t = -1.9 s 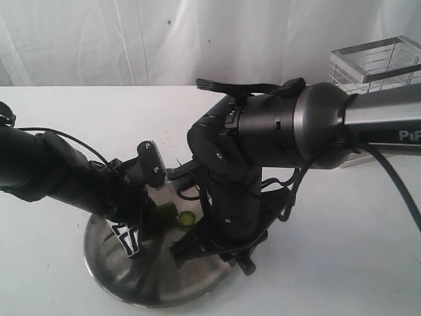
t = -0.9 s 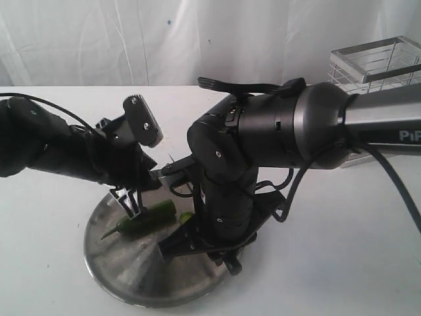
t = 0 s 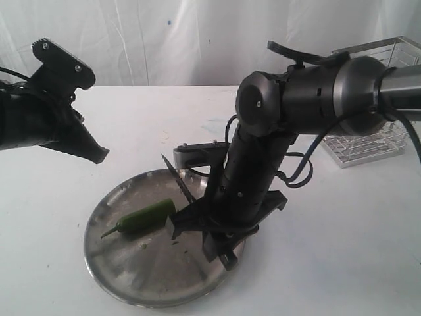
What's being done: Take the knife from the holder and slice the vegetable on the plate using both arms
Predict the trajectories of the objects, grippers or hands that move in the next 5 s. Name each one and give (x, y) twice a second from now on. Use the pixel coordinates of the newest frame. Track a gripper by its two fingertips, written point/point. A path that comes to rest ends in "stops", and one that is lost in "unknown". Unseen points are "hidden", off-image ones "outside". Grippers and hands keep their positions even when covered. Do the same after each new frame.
black knife: (197, 211) (211, 213) (236, 251) (247, 263) (241, 256) (229, 233) (195, 220) (188, 217) stops
thin round cucumber slice: hidden (187, 219) (187, 219) (187, 218) (184, 211) (186, 205) stops
robot's left gripper: (74, 119)/(77, 121) (162, 179)/(163, 181) (152, 174)/(167, 190) (142, 153)/(164, 170) (146, 165)/(168, 181) (126, 147)/(129, 148) (129, 152)/(131, 153) (131, 152)/(133, 153) (130, 158)/(132, 159) (100, 166)/(103, 167) outside
robot's right gripper: (204, 261)/(216, 257) (226, 261)/(236, 255) (257, 301)/(268, 294) outside/(293, 315) (260, 303)/(270, 295) (235, 266)/(246, 260) (207, 262)/(217, 257) (198, 251)/(213, 244) (247, 179)/(247, 179) (289, 113)/(289, 112) (415, 116)/(415, 116)

